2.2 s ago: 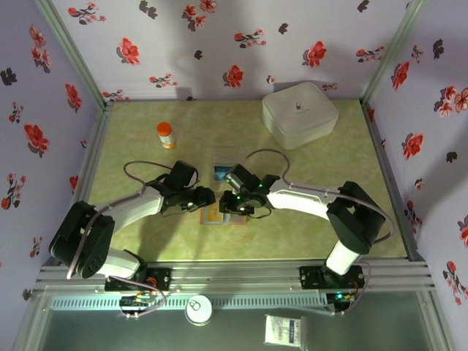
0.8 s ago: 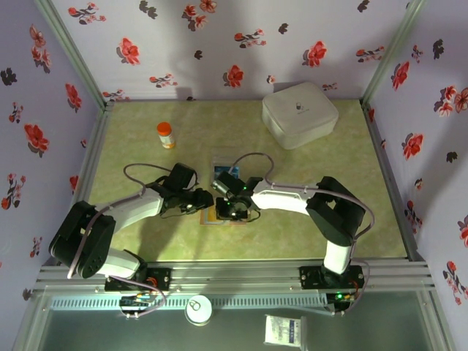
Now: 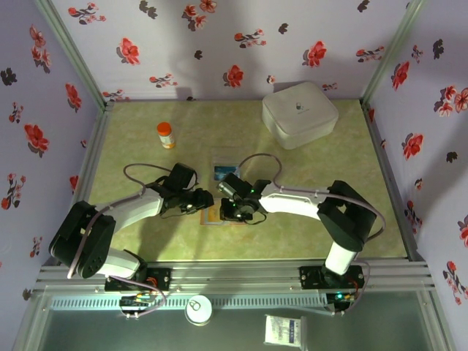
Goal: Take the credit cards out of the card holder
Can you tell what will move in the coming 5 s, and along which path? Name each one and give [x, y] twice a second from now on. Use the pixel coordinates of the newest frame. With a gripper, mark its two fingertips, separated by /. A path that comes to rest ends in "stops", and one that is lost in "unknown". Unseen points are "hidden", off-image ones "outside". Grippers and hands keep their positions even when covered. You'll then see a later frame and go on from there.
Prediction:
robot's right gripper: [224, 217]/[230, 217] [240, 218]/[246, 219] [239, 212]/[246, 212] [221, 205]/[226, 206] [216, 205]/[221, 206] [218, 208]/[223, 209] [221, 208]/[226, 209] [222, 205]/[228, 206] [225, 207]/[230, 208] stops

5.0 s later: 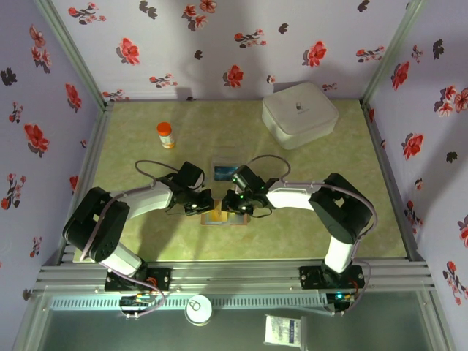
yellow credit card: [219, 211] [219, 210] [226, 209] [233, 207] [238, 198] [237, 181] [231, 158] [229, 158] stops
robot's left gripper: [213, 209]/[213, 209] [213, 209]/[213, 209] [213, 209]/[213, 209] [213, 209]/[213, 209] [210, 206]/[211, 206] [202, 208]/[203, 208] [195, 207]/[196, 207] [192, 209]/[193, 209] [191, 210]/[192, 210] stops
robot's right gripper: [224, 209]/[227, 210] [224, 208]/[226, 209] [227, 207]/[228, 208] [237, 206]/[237, 206] [240, 195]/[240, 195] [238, 183]/[238, 182] [233, 155]/[233, 155] [229, 156]/[229, 156] [227, 160]/[228, 155] [226, 152]/[226, 152] [228, 158]/[228, 158]

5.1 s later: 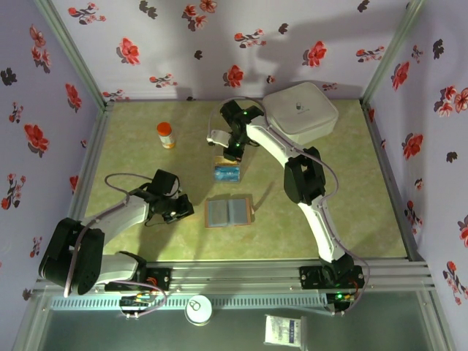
robot's left gripper: [191, 213]/[192, 213] [192, 212]/[192, 212] [192, 213]/[193, 212] [192, 213]/[193, 212] [201, 211]/[202, 210] [209, 215]/[209, 215] [206, 215]/[206, 215] stops
robot's right gripper: [228, 159]/[228, 158] [225, 154]/[225, 154] [226, 157]/[226, 157] [227, 155]/[227, 155] [226, 158]/[227, 157] [227, 184]/[228, 184] [226, 189]/[227, 189] [217, 200]/[223, 202] [214, 206]/[218, 208] [216, 211]/[221, 213] [221, 212]/[226, 213]

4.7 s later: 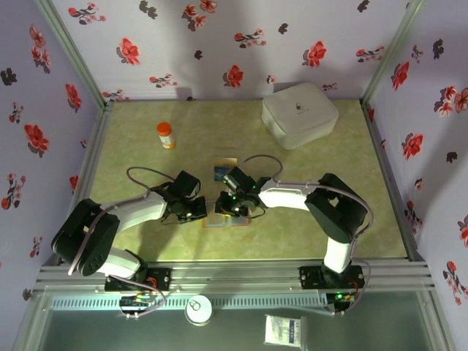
robot's left gripper: [205, 215]/[205, 215] [205, 215]/[205, 215] [207, 208]/[208, 208] [212, 209]/[217, 207] [215, 209]/[219, 208] [217, 208]/[219, 207] [228, 203]/[234, 201] [237, 207]/[247, 203] [236, 203]/[246, 200] [217, 203]/[224, 200] [208, 207]/[210, 207]
robot's right gripper: [218, 212]/[223, 213] [223, 212]/[227, 213] [225, 212]/[229, 213] [225, 211]/[228, 212] [225, 211]/[228, 212] [224, 207]/[228, 209] [239, 193]/[243, 195] [253, 195]/[258, 197] [252, 197]/[257, 200] [236, 201]/[241, 202] [226, 205]/[231, 207]

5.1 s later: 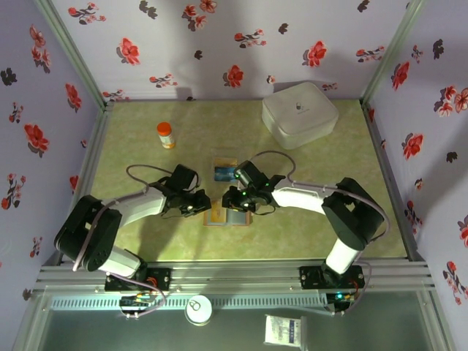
yellow credit card: [218, 211] [218, 211] [221, 211] [222, 211] [222, 211] [222, 211] [222, 211] [222, 211] [223, 210] [224, 210] [228, 209]

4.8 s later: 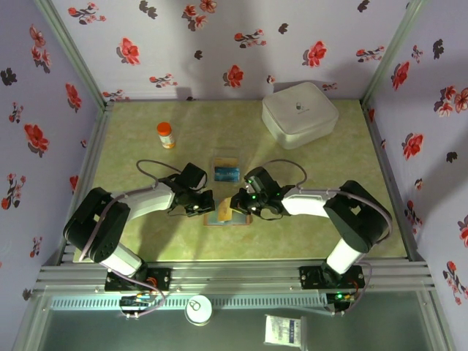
yellow credit card: [225, 209] [232, 208] [236, 197] [236, 183] [226, 157] [227, 158] stops
robot's left gripper: [213, 210]/[213, 210] [213, 210]/[213, 210] [212, 205]/[213, 205] [203, 207]/[204, 207] [194, 211]/[195, 210] [189, 210]/[191, 209] [189, 212]/[191, 211] [192, 210]/[193, 210] [192, 210]/[194, 209] [193, 210]/[194, 209] [196, 208]/[197, 208]
robot's right gripper: [231, 206]/[232, 207] [237, 206]/[238, 206] [239, 194]/[239, 194] [239, 181]/[239, 181] [227, 155]/[227, 155] [228, 156]/[228, 155] [227, 159]/[228, 157] [227, 156]/[227, 156] [226, 154]/[226, 154] [226, 155]/[226, 154] [233, 151]/[235, 149]

